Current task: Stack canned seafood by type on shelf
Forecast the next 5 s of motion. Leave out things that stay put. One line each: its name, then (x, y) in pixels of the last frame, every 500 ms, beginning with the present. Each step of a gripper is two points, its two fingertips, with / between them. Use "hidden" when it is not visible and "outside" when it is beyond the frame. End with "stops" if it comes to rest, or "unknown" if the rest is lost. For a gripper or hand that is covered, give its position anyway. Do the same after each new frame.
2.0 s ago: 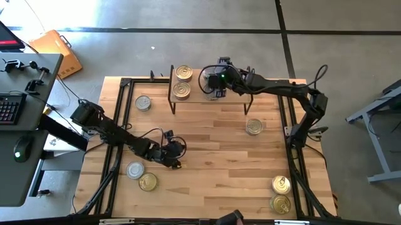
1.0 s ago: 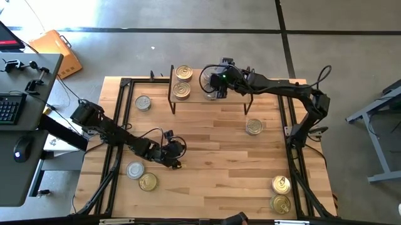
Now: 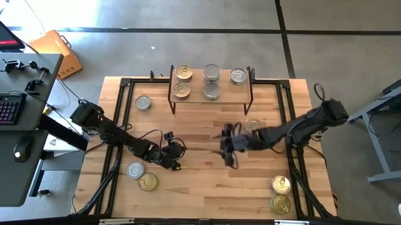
robot's left gripper: (187, 148)/(187, 148) (188, 160)/(188, 160) (178, 173)/(178, 173) (161, 164)/(161, 164) (151, 166)/(151, 166) (141, 176)/(141, 176) (142, 173)/(142, 173) (149, 178)/(149, 178) (159, 180)/(159, 180) (171, 143)/(171, 143) (155, 114)/(155, 114)
robot's right gripper: (212, 150)/(212, 138) (218, 160)/(218, 149) (218, 160)/(218, 148) (215, 162)/(216, 151) (215, 163)/(215, 152) (214, 162)/(215, 151) (215, 162)/(215, 151) (215, 163)/(216, 152) (225, 159)/(226, 148) (233, 158)/(235, 148) (230, 160)/(232, 149)

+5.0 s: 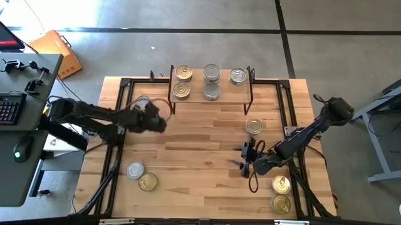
silver can: (143, 103) hidden hidden (166, 137) (182, 155) (198, 164) (202, 164) (202, 165) (202, 166) (203, 167) (206, 164)
robot's left gripper: (155, 114)/(155, 114) (142, 102)/(142, 102) (144, 111)/(144, 111) (152, 128)/(152, 128) (179, 157)/(179, 157) (209, 154)/(209, 154) (194, 174)/(194, 174) (193, 166)/(193, 166) (187, 155)/(187, 155) (196, 155)/(196, 155) (197, 161)/(197, 161)
robot's right gripper: (230, 160)/(232, 149) (229, 160)/(231, 150) (228, 161)/(230, 150) (226, 166)/(227, 155) (226, 167)/(226, 156) (223, 170)/(223, 158) (216, 171)/(215, 160) (210, 173)/(208, 163) (215, 192)/(210, 181) (209, 176)/(206, 168) (207, 172)/(207, 172)

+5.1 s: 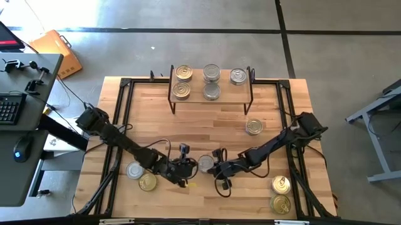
silver can: (206, 164) (205, 161) (204, 159) (207, 162) (206, 165) (204, 165) (216, 140) (235, 99) (235, 97) (236, 93) (236, 93)
robot's left gripper: (198, 163)/(198, 163) (200, 162)/(198, 170) (202, 155)/(200, 164) (202, 161)/(201, 166) (199, 163)/(199, 169) (199, 164)/(199, 169) (197, 160)/(197, 168) stops
robot's right gripper: (208, 172)/(208, 171) (205, 164)/(205, 164) (203, 162)/(203, 162) (203, 169)/(202, 165) (208, 169)/(206, 159) (205, 169)/(204, 164) (220, 153)/(221, 148) (234, 106)/(236, 101) (234, 106)/(237, 98) (237, 101)/(241, 93) (224, 124)/(228, 116)

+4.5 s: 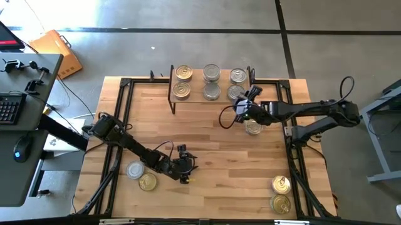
gold pull-tab can: (254, 127) (254, 127) (254, 127) (254, 127) (254, 127) (249, 132) (239, 145) (229, 152) (222, 153) (212, 155) (195, 160)
robot's left gripper: (197, 158)/(198, 166) (197, 158)/(198, 166) (202, 159)/(202, 166) (193, 149)/(195, 156) (198, 156)/(199, 163) (199, 157)/(200, 163) (199, 158)/(201, 164) (201, 157)/(202, 163) (203, 167)/(203, 174) (206, 160)/(207, 166) (198, 164)/(198, 170)
robot's right gripper: (237, 101)/(241, 93) (224, 124)/(228, 116) (216, 156)/(218, 148) (214, 168)/(214, 159) (245, 141)/(249, 134) (238, 148)/(240, 140) (236, 162)/(235, 154) (246, 149)/(248, 142) (226, 171)/(225, 162) (229, 150)/(231, 143) (202, 177)/(201, 169)

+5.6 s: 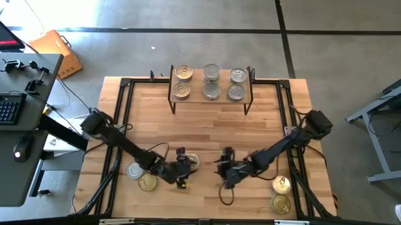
gold pull-tab can: (191, 161) (186, 160) (179, 157) (179, 156) (183, 157) (190, 165) (190, 166) (190, 166) (188, 162) stops
robot's left gripper: (197, 163)/(198, 169) (190, 164)/(190, 169) (182, 162)/(183, 167) (183, 160)/(183, 163) (186, 167)/(186, 167) (189, 164)/(189, 164) (195, 171)/(195, 172) (196, 170)/(194, 178) (191, 167)/(190, 171) (188, 169)/(188, 169) (189, 167)/(189, 167)

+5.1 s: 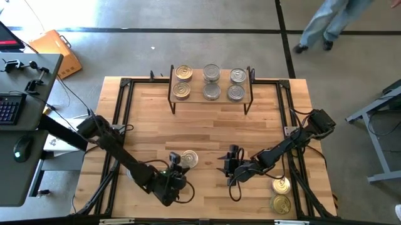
gold pull-tab can: (189, 159) (188, 128) (187, 97) (190, 88) (194, 84) (197, 81) stops
robot's left gripper: (190, 167)/(190, 167) (189, 148)/(189, 148) (184, 102)/(184, 102) (185, 72)/(185, 72) (196, 87)/(196, 87) (198, 87)/(198, 93) (197, 89)/(197, 89) (198, 88)/(198, 88) (196, 85)/(196, 85) (195, 81)/(195, 81) (198, 84)/(198, 90)

